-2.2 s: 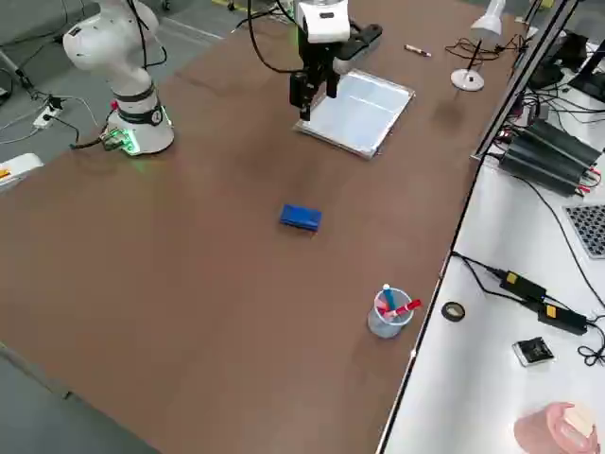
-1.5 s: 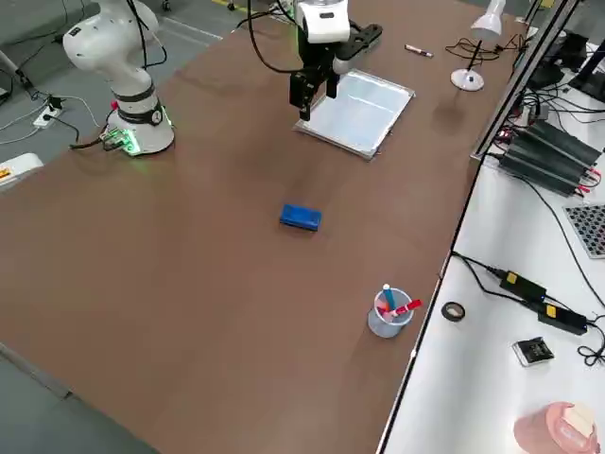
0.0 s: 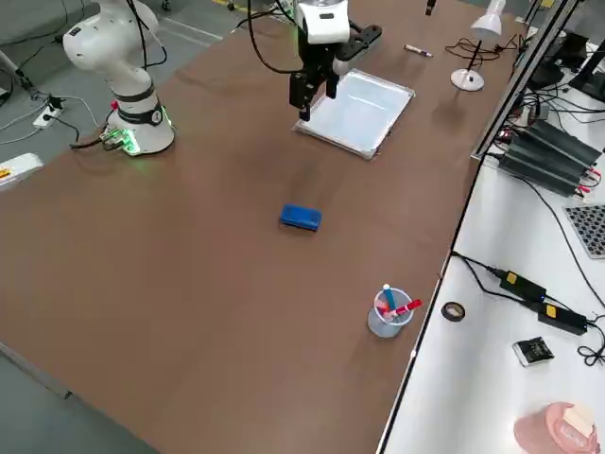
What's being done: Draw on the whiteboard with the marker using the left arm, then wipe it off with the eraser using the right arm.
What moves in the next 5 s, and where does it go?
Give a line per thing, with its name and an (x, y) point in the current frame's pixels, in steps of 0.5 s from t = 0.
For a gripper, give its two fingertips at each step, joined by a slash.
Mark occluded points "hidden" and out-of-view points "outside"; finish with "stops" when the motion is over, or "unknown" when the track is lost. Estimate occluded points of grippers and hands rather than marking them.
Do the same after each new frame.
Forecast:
white marker pen: (418, 50) (418, 50) (418, 50) (418, 50) (418, 50) (418, 50) (418, 50) (419, 50) (420, 49) (421, 42) (421, 33)
robot's left gripper: (428, 14)/(431, 6) (418, 34)/(420, 27) (414, 40)/(418, 34) (413, 44)/(416, 38) (411, 47)/(414, 41) (410, 48)/(413, 43) (410, 49)/(412, 45) (410, 50)/(412, 47) (411, 50)/(413, 48) (417, 42)/(418, 41) (420, 27)/(420, 26)

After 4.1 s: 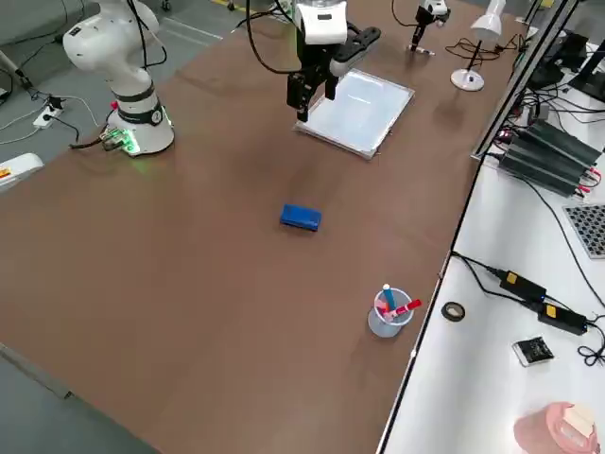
white marker pen: (421, 49) (421, 40) (421, 31) (422, 22) (419, 18) (414, 19) (407, 26) (398, 34) (386, 51) (375, 62) (365, 71)
robot's left gripper: (412, 49)/(414, 48) (419, 39)/(419, 38) (420, 24)/(420, 23) (415, 20)/(414, 19) (413, 14)/(411, 14) (413, 11)/(410, 11) (409, 12)/(405, 13) (399, 28)/(395, 27) (389, 46)/(384, 45) (379, 57)/(374, 56) (365, 70)/(361, 68)

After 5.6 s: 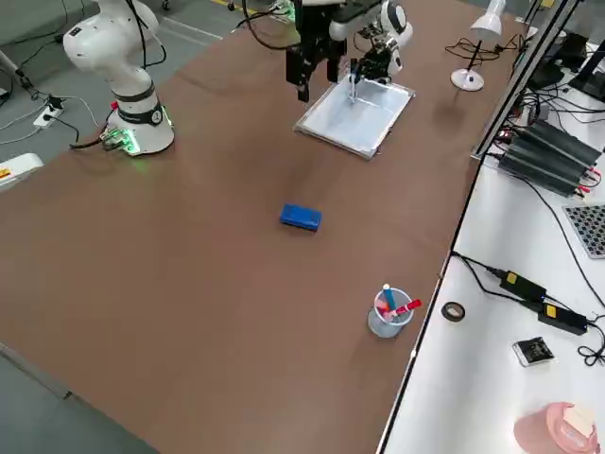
white marker pen: (353, 83) (348, 87) (344, 91) (339, 96) (343, 96) (347, 96) (351, 96) (349, 90) (351, 88) (354, 86) (371, 76)
robot's left gripper: (356, 81)/(352, 80) (353, 82)/(349, 81) (347, 84)/(343, 82) (344, 88)/(340, 87) (345, 91)/(342, 89) (351, 91)/(347, 89) (355, 90)/(351, 89) (353, 88)/(349, 86) (351, 84)/(347, 82) (357, 82)/(353, 81) (369, 76)/(365, 74)
robot's right gripper: (305, 98)/(331, 80) (302, 55)/(330, 39) (303, 60)/(331, 44) (306, 78)/(333, 61) (307, 84)/(333, 67) stops

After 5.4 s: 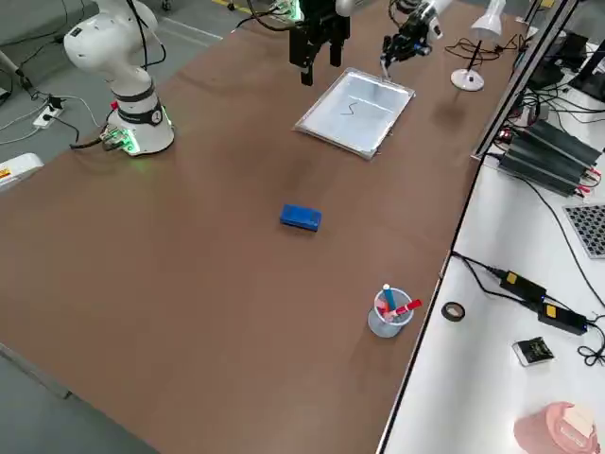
white marker pen: (385, 68) (402, 53) (415, 35) (423, 25) (427, 21) (422, 27) (414, 35) (406, 43) (403, 48) stops
robot's left gripper: (388, 65)/(384, 63) (401, 51)/(399, 50) (409, 34)/(408, 32) (421, 21)/(421, 19) (421, 18)/(422, 16) (415, 24)/(416, 22) (402, 36)/(403, 34) (396, 44)/(397, 42) (395, 48)/(396, 47) (395, 52)/(397, 50) (394, 54)/(398, 50)
robot's right gripper: (308, 84)/(334, 66) (308, 84)/(334, 66) (309, 87)/(334, 69) (314, 101)/(336, 83) (320, 125)/(337, 104) (329, 182)/(341, 158) (330, 212)/(339, 188) (319, 215)/(327, 192) (305, 219)/(312, 197) (302, 223)/(309, 201) (300, 225)/(307, 204)

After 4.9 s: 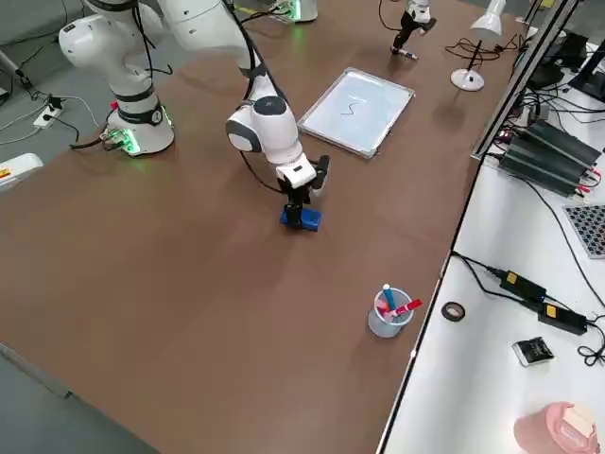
blue eraser: (301, 218) (301, 218) (301, 218) (309, 209) (319, 198) (330, 182) (347, 143) (359, 113) (350, 115) (340, 118) (340, 117)
robot's left gripper: (394, 54)/(397, 50) (397, 53)/(404, 46) (407, 43)/(414, 35) (427, 9)/outside outside outside outside outside stops
robot's right gripper: (300, 225)/(307, 203) (300, 226)/(307, 204) (299, 228)/(306, 207) (301, 226)/(305, 213) (303, 223)/(308, 211) (332, 186)/(338, 174) (355, 144)/(362, 134) (356, 116)/(364, 107) (347, 109)/(354, 101) (337, 122)/(344, 115) (337, 123)/(344, 116)

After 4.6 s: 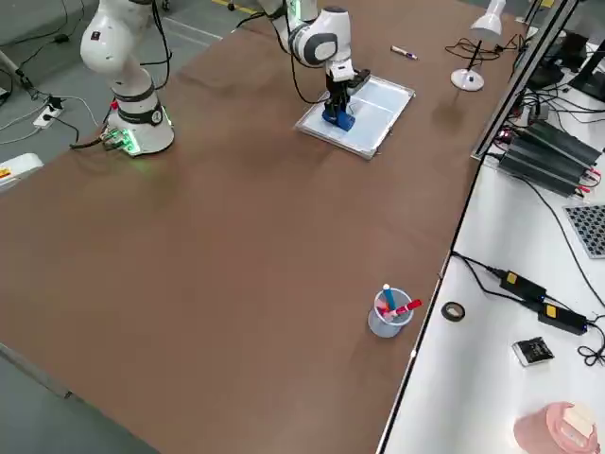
blue eraser: (338, 118) (340, 117) (347, 111) (353, 104) (359, 97) (357, 98) (351, 104) (346, 110) (343, 114) (348, 110) (356, 101)
robot's right gripper: (337, 124)/(344, 117) (338, 122)/(345, 116) (344, 116)/(352, 110) (353, 107)/(361, 101) (358, 100)/(365, 93) (365, 100)/(373, 93) (361, 100)/(369, 93) (337, 120)/(344, 114) (337, 122)/(344, 116) (347, 116)/(354, 110) (355, 104)/(363, 97)

